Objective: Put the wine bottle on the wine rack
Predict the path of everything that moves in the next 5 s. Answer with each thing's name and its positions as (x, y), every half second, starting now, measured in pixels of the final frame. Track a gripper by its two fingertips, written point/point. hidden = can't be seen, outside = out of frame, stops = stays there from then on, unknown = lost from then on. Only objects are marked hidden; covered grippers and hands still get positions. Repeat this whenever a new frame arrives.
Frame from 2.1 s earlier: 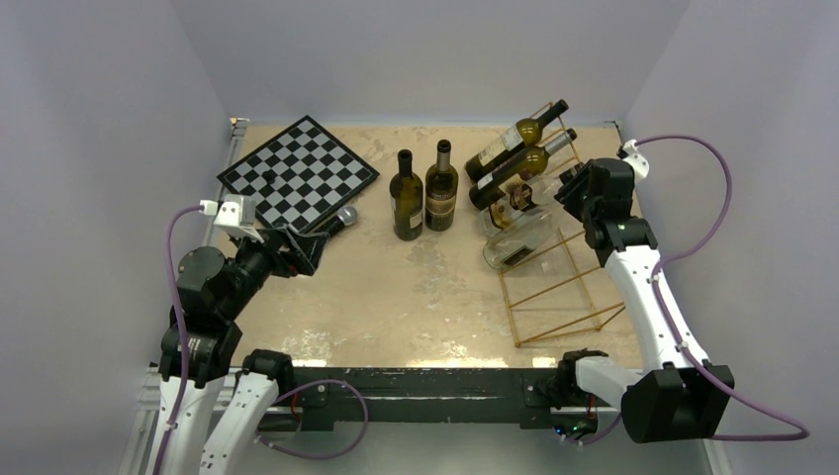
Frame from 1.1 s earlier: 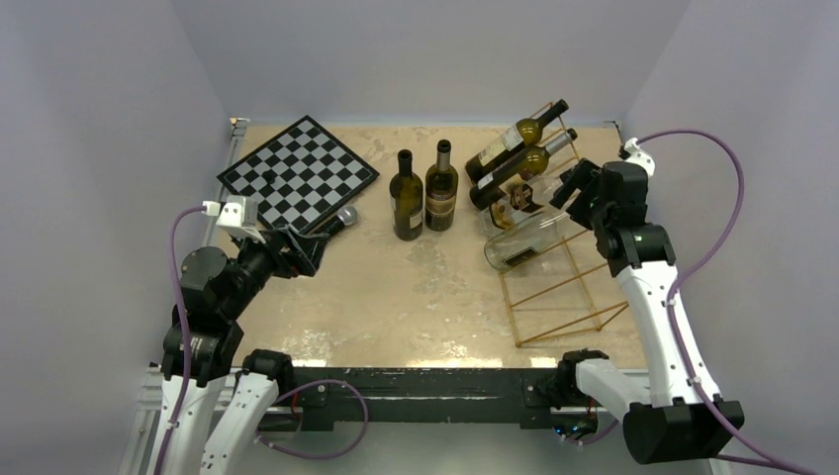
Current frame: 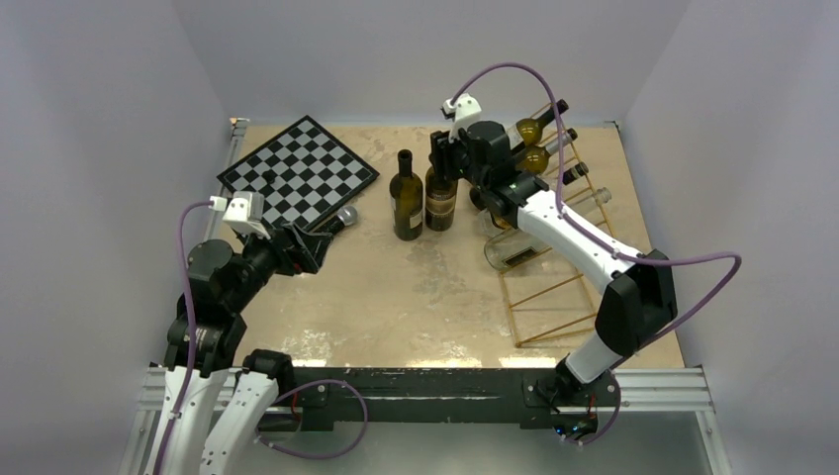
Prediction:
wine bottle with brown label: (442, 192) (445, 193) (469, 214) (514, 265) (539, 294) (547, 294) (555, 299) (562, 303) stops
robot's right gripper: (431, 157)/(449, 150) (435, 161)/(446, 157) (475, 155)/(487, 152) (529, 227)/(542, 226) (559, 251)/(572, 254) (572, 254)/(584, 259) (590, 270)/(603, 281) (587, 281)/(612, 302) (538, 245)/(572, 244) (458, 220)/(492, 204) (393, 196)/(426, 172)

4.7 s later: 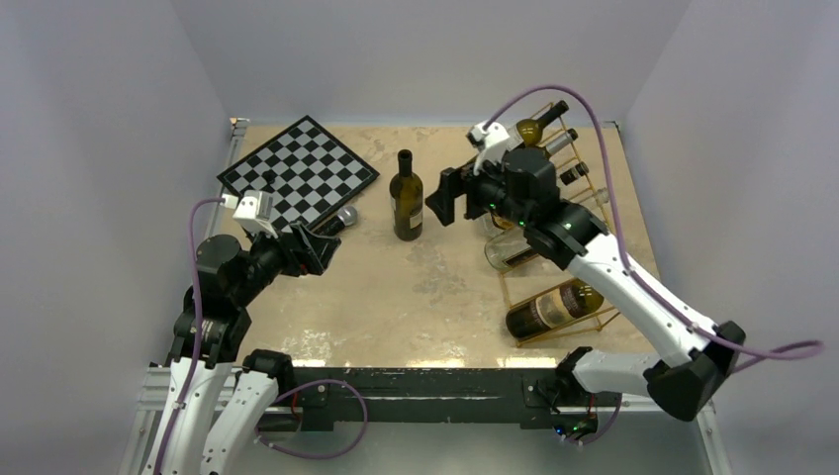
green wine bottle with white label: (406, 201) (406, 201) (407, 201) (413, 205) (443, 215) (492, 245) (516, 256) (524, 257) (532, 259) (545, 263) (551, 265)
robot's right gripper: (426, 200)/(460, 182) (385, 172)/(412, 154) (393, 168)/(414, 157) (399, 166)/(410, 160) (437, 173)/(448, 168) (515, 197)/(528, 196) (526, 216)/(540, 215) (538, 216)/(551, 217) (557, 217)/(570, 222) (563, 232)/(587, 243) (559, 235)/(590, 249)

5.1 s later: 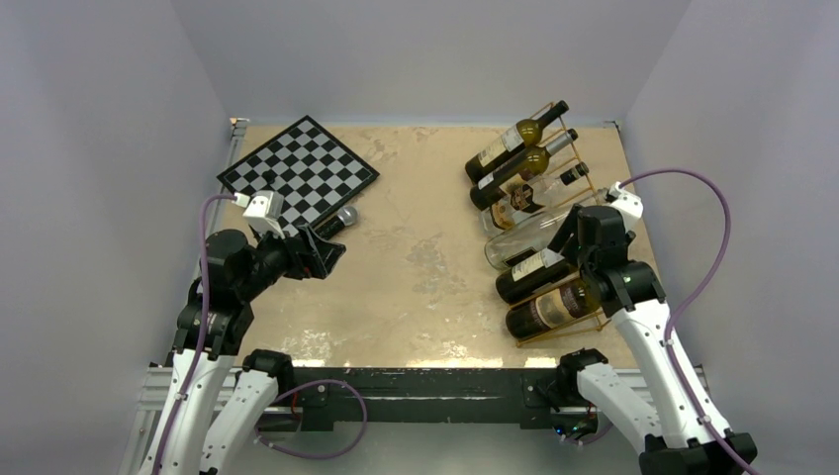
robot's left gripper: (311, 241)/(343, 245) (311, 242)/(343, 246) (312, 243)/(344, 247) (313, 243)/(345, 247) (315, 243)/(347, 245) (314, 240)/(346, 242) (314, 239)/(346, 240) (311, 240)/(344, 241) (306, 241)/(340, 243) (293, 243)/(330, 244) (275, 247)/(313, 249)
robot's right gripper: (560, 236)/(590, 251) (556, 228)/(594, 248) (571, 216)/(610, 234) (576, 171)/(581, 173) (578, 89)/(578, 89) (572, 95)/(572, 95) (562, 101)/(562, 101) (562, 96)/(567, 100) (576, 62)/(609, 82) (586, 190)/(628, 204) (617, 244)/(664, 261)

